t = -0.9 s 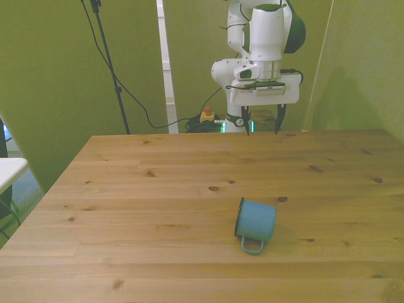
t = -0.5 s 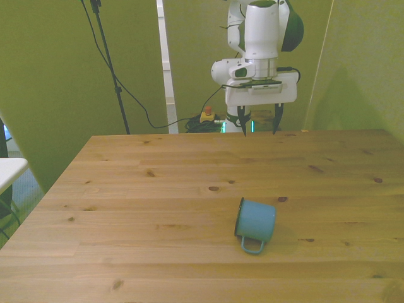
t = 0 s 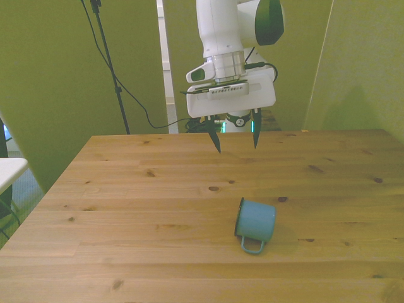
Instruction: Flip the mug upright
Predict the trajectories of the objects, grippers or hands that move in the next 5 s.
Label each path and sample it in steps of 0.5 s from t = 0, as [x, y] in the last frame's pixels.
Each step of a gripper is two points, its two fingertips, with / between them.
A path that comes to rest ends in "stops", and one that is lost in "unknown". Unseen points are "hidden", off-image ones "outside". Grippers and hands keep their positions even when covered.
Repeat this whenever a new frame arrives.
blue enamel mug: [255, 224] [255, 224] [255, 224] [255, 224] [255, 224] [255, 224] [255, 224] [261, 225] [270, 226] [266, 213] [262, 200]
gripper: [221, 150]/[253, 146] [212, 174]/[245, 167] [229, 204]/[262, 192] [242, 220]/[273, 206] [252, 222]/[281, 205] [256, 221]/[284, 202] [261, 220]/[288, 199] [266, 219]/[292, 197] [271, 216]/[288, 202] [279, 210]/[284, 206] [278, 199]/[278, 199]

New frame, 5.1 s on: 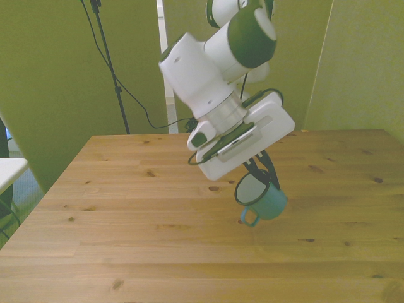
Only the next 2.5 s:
blue enamel mug: [261, 197] [251, 175] [240, 176] [239, 189] [241, 195] [239, 195]
gripper: [276, 192]/[276, 192] [269, 169]/[269, 169] [253, 176]/[253, 176] [255, 192]/[255, 192] [258, 197]/[258, 197] [251, 197]/[253, 197]

